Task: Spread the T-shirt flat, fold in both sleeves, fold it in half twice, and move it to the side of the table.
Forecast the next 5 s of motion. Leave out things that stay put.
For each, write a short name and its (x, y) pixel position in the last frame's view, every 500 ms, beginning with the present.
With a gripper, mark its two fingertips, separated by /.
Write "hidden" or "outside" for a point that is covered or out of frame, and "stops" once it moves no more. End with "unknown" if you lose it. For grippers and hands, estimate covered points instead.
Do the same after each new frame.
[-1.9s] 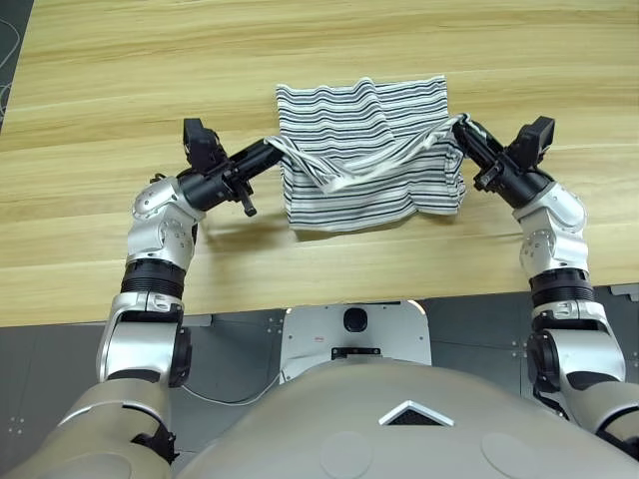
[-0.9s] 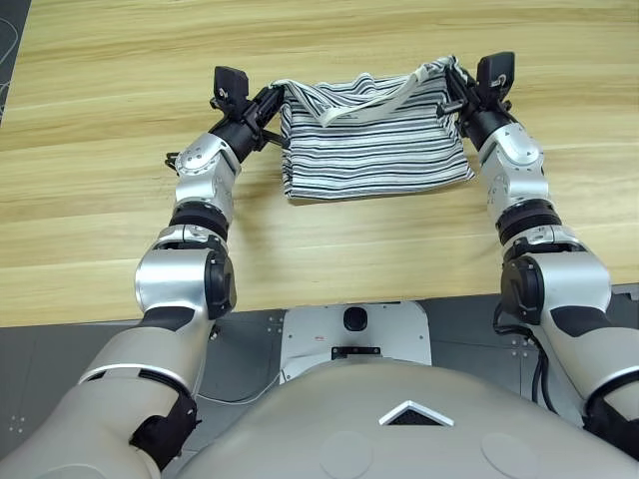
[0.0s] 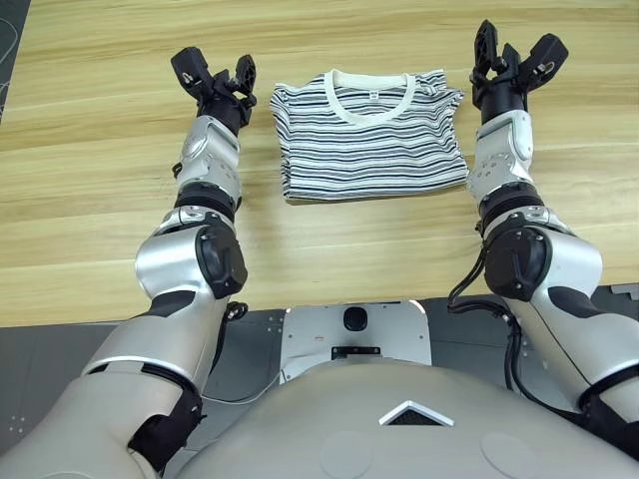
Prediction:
black and white striped T-shirt: (370, 138) (370, 138) (367, 143) (374, 156) (425, 193) (454, 209) (450, 200) (450, 200) (439, 193) (408, 170) (376, 166)
left gripper: (196, 52)/(248, 55) (302, 66)/(310, 95) (316, 89)/(317, 123) (322, 121)/(326, 155) (381, 179)/(397, 217) (407, 201)/(431, 238) (408, 166)/(429, 203) (427, 141)/(426, 182) (415, 134)/(411, 173) (357, 129)/(375, 158) (310, 146)/(340, 167)
right gripper: (486, 20)/(536, 46) (393, 63)/(439, 60) (407, 57)/(457, 52) (457, 38)/(511, 37) (538, 14)/(591, 14) (587, 0)/(637, 0) (590, 0)/(637, 0) (613, 0)/(637, 0) (615, 0)/(637, 0) (631, 0)/(637, 0) (593, 4)/(624, 6)

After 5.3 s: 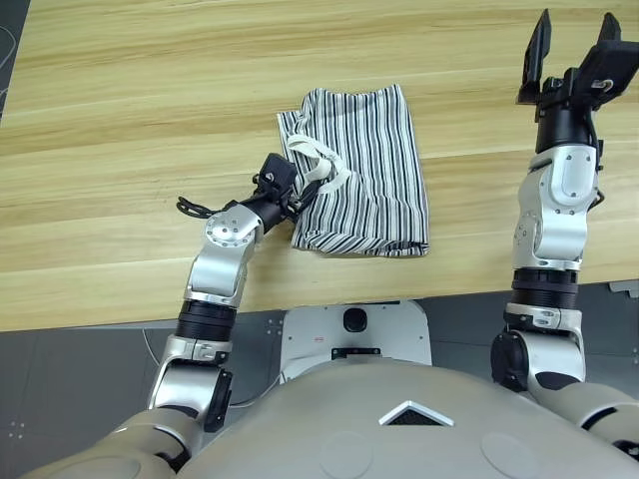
black and white striped T-shirt: (358, 174) (353, 174) (348, 174) (345, 174) (345, 174) (346, 174) (347, 175) (346, 177) (341, 176) (340, 158) (343, 151)
left gripper: (290, 165)/(321, 183) (283, 167)/(299, 190) (276, 170)/(277, 198) (280, 181)/(272, 207) (291, 197)/(280, 217) (300, 210)/(290, 222) (308, 223)/(302, 228) (314, 233)/(309, 239) (302, 208)/(301, 220) (276, 153)/(279, 167) (276, 134)/(288, 148)
right gripper: (546, 9)/(609, 12) (497, 73)/(531, 90) (447, 136)/(453, 168) (419, 178)/(418, 212) (405, 206)/(410, 233) (393, 225)/(401, 243) (386, 237)/(392, 245) (388, 234)/(393, 242) (392, 210)/(394, 218) (385, 153)/(395, 145) (390, 125)/(405, 118)

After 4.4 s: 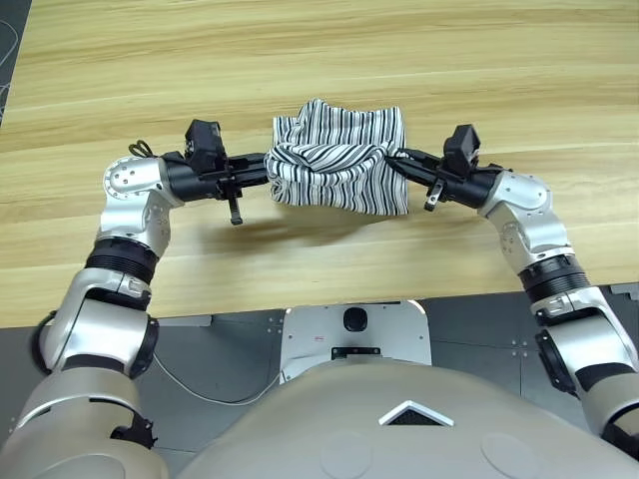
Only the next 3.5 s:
black and white striped T-shirt: (339, 160) (342, 153) (345, 146) (346, 142) (346, 142) (358, 138) (415, 119) (483, 109)
left gripper: (276, 157)/(278, 171) (276, 138)/(286, 151) (276, 119)/(294, 132) (227, 81)/(260, 91) (103, 13)/(160, 15) (84, 0)/(144, 0) (79, 0)/(138, 0) (38, 0)/(97, 0)
right gripper: (384, 159)/(392, 151) (389, 131)/(403, 124) (394, 103)/(414, 97) (381, 99)/(406, 86) (343, 130)/(371, 97) (335, 134)/(364, 102) (394, 116)/(429, 90) (568, 116)/(600, 91)

